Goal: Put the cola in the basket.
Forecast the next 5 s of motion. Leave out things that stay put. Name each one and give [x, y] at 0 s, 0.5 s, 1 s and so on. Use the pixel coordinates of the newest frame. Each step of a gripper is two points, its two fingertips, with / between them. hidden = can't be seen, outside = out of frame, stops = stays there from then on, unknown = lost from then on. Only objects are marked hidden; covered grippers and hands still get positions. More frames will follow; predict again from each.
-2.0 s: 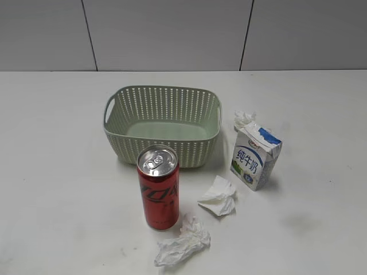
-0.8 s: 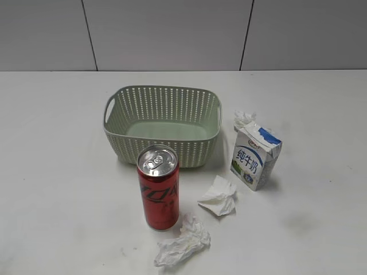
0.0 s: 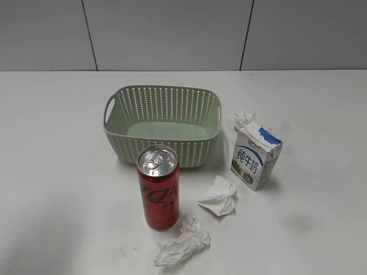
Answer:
red cola can: [159, 187] [159, 187] [159, 187] [158, 190] [157, 192] [156, 192] [153, 189] [145, 169] [142, 134] [156, 109] [164, 106]
robot's left gripper: outside [68, 106]/[95, 126] [130, 135]/[159, 161] [150, 148]/[178, 174] [146, 163]/[172, 189] [143, 172]/[169, 199] [144, 174]/[167, 198] [136, 146]/[161, 170] [116, 91]/[143, 111] [142, 55]/[163, 75] [156, 92]/[165, 114]

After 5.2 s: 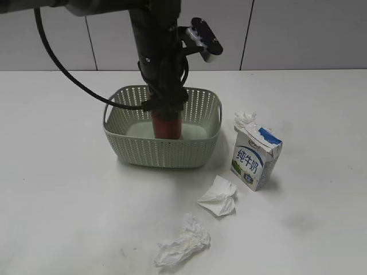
robot's left gripper: [162, 94]/[170, 117] [168, 102]/[177, 123] [163, 92]/[173, 117] [164, 66]/[178, 91] [113, 28]/[137, 46] outside/[28, 23] outside outside stops

